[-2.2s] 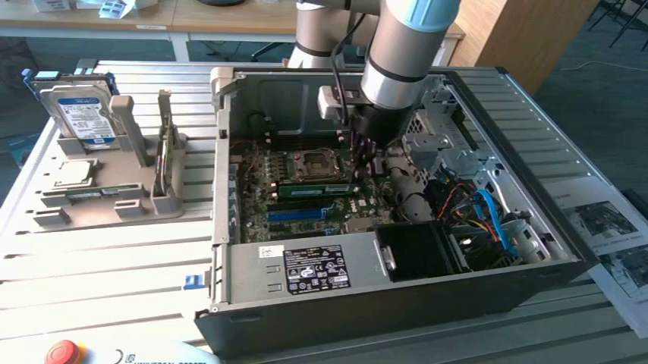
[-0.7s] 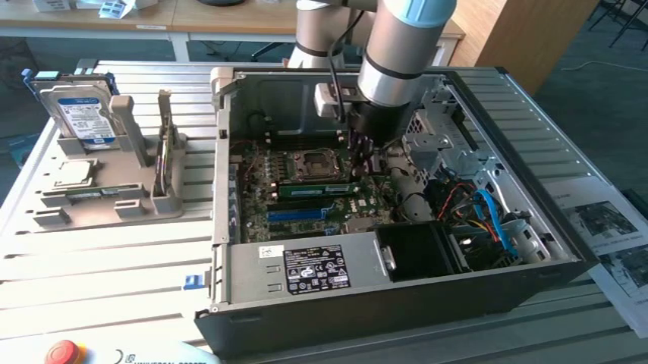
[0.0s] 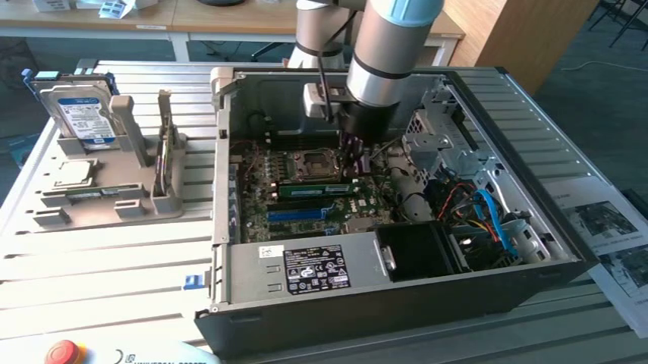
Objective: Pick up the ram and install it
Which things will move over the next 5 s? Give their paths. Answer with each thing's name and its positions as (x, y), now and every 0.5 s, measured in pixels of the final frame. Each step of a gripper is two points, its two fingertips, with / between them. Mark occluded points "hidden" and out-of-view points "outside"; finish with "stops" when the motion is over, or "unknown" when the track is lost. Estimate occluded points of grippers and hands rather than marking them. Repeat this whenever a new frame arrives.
gripper: (343, 182)/(343, 182) (335, 182)/(335, 182) (326, 183)/(326, 183) (320, 183)/(320, 183) (315, 184)/(315, 184) (311, 184)/(311, 184) stops

